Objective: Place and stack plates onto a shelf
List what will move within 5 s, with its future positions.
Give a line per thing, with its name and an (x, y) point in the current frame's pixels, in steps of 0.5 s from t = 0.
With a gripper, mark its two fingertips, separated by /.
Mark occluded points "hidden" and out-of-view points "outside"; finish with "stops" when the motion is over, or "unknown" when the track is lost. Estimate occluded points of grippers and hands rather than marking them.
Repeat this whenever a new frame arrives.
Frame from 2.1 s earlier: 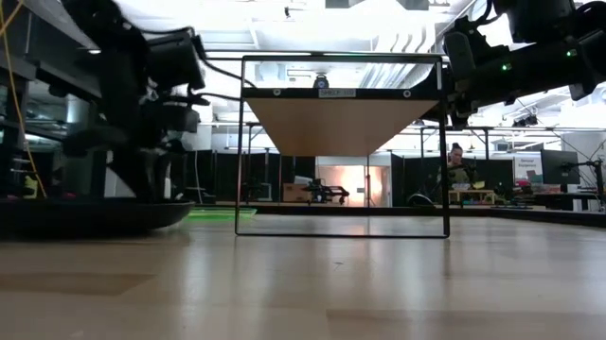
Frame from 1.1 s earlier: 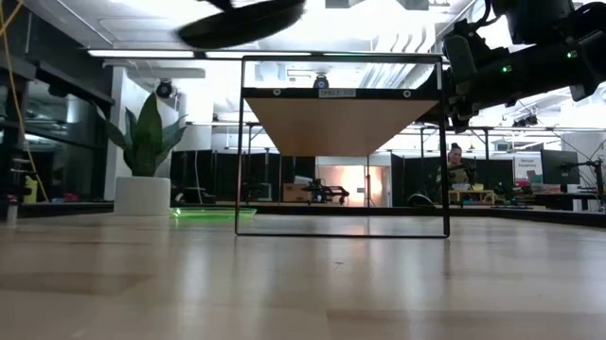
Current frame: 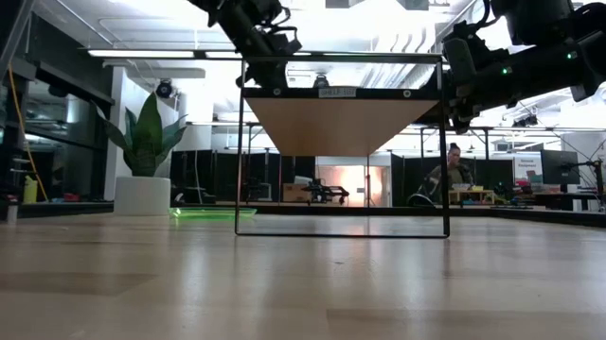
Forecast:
robot's left gripper: (286, 98)/(286, 98) (287, 109)/(287, 109) (288, 109)/(292, 107) (288, 78)/(294, 74) (257, 64)/(258, 57) (211, 149)/(207, 148) (209, 190)/(207, 197) (213, 187)/(210, 194) (213, 187)/(211, 194) (225, 175)/(223, 181) (195, 201)/(192, 205)
robot's right gripper: (391, 112)/(393, 117) (391, 112)/(393, 117) (391, 112)/(393, 117) (392, 113)/(395, 117) (411, 60)/(413, 65) (415, 60)/(417, 65) (415, 64)/(418, 69) (415, 64)/(417, 69) (415, 65)/(417, 70) (415, 65)/(417, 70) (416, 70)/(418, 75)

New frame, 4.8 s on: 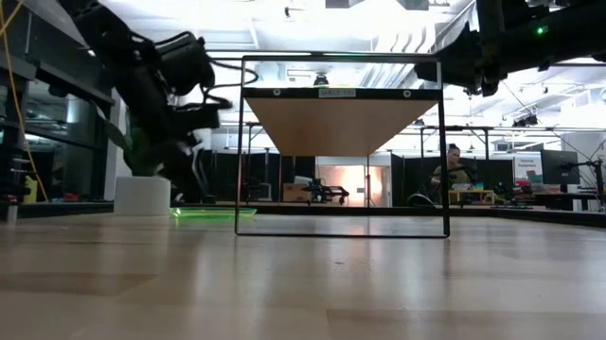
translucent green plate: (212, 212) (212, 212) (212, 212) (220, 164) (228, 116) (245, 77) (297, 72) (330, 72) (335, 79) (333, 102) (331, 111)
robot's left gripper: (204, 193)/(201, 197) (195, 203)/(191, 208) (203, 211)/(201, 217) (189, 212)/(189, 213) (188, 136)/(188, 136) (227, 42)/(227, 42) (287, 29)/(287, 29) (305, 50)/(305, 50) (308, 59)/(308, 59) (309, 61)/(306, 63) (279, 19)/(273, 14)

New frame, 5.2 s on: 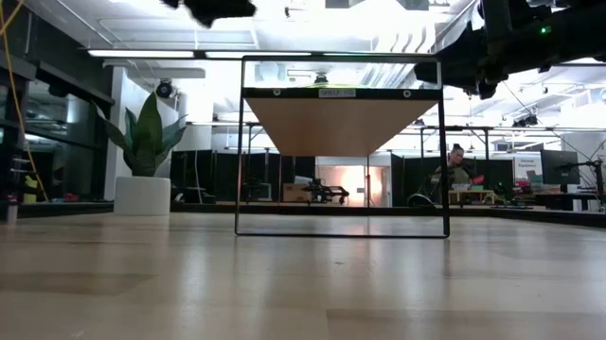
dark grey plate: hidden hidden hidden hidden hidden hidden (595, 111) hidden (320, 31) hidden hidden
robot's left gripper: (254, 12)/(249, 5) (208, 15)/(202, 6) (205, 24)/(199, 16) (205, 26)/(199, 18) (205, 30)/(199, 22) (205, 30)/(199, 22) (205, 29)/(199, 22) (206, 16)/(200, 8) (197, 2)/outside outside outside
robot's right gripper: (415, 69)/(417, 75) (415, 64)/(416, 70) (567, 94)/(564, 109) outside outside outside outside outside (359, 1)/(359, 1) (363, 82)/(363, 82) (354, 105)/(354, 105)

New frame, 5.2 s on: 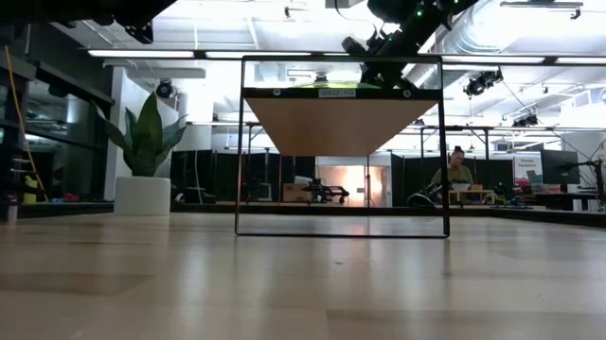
robot's left gripper: outside outside outside outside outside (187, 3)/outside (190, 16)/(185, 9) (193, 24)/(188, 18) (220, 99)/(221, 99) (250, 121)/(250, 121) (260, 124)/(260, 124)
robot's right gripper: (354, 104)/(354, 104) (353, 104)/(353, 104) (353, 105)/(353, 105) (351, 104)/(351, 104) (343, 98)/(349, 102) (342, 88)/(352, 96) (375, 64)/(384, 70) (430, 136)/(439, 139) (411, 101)/(412, 103) (416, 106)/(416, 106) (415, 107)/(415, 107)

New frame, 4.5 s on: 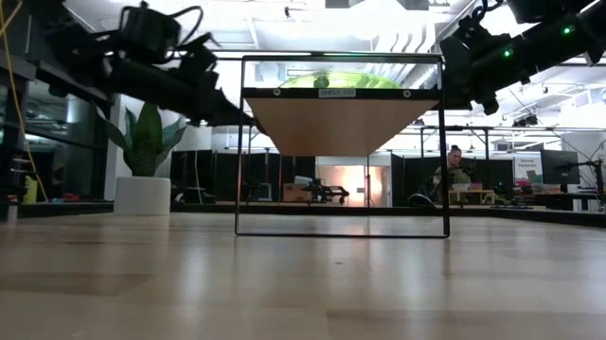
robot's left gripper: (250, 121)/(250, 121) (260, 124)/(260, 124) (215, 86)/(215, 86) (66, 114)/(52, 106) (4, 208)/outside outside outside outside outside (311, 61)/(311, 61) (321, 56)/(321, 56)

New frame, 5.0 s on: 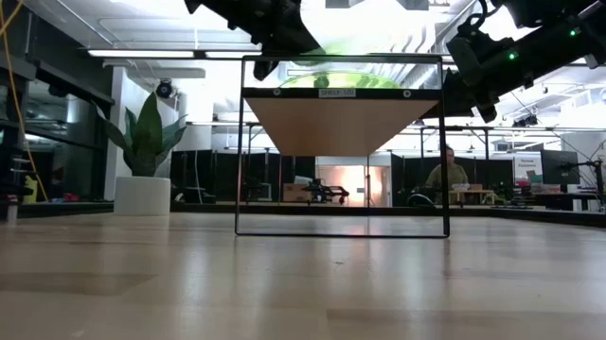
translucent green plate: (348, 51) (345, 63) (342, 75) (337, 83) (335, 90) stops
robot's left gripper: (321, 56)/(321, 56) (309, 73)/(309, 73) (308, 76)/(308, 76) (309, 72)/(310, 71) (310, 68)/(314, 60) (283, 19)/(283, 8) (209, 16)/(202, 4) (203, 18)/(196, 7) (205, 24)/(200, 14) (205, 24)/(200, 14) (190, 28)/(185, 19)
robot's right gripper: (416, 114)/(416, 114) (416, 115)/(416, 115) (416, 115)/(416, 115) (416, 115)/(416, 115) (416, 115)/(416, 115) (417, 116)/(417, 116) (416, 114)/(416, 114) (413, 106)/(413, 106) (411, 101)/(411, 101) (401, 73)/(401, 73) (437, 28)/(437, 28)

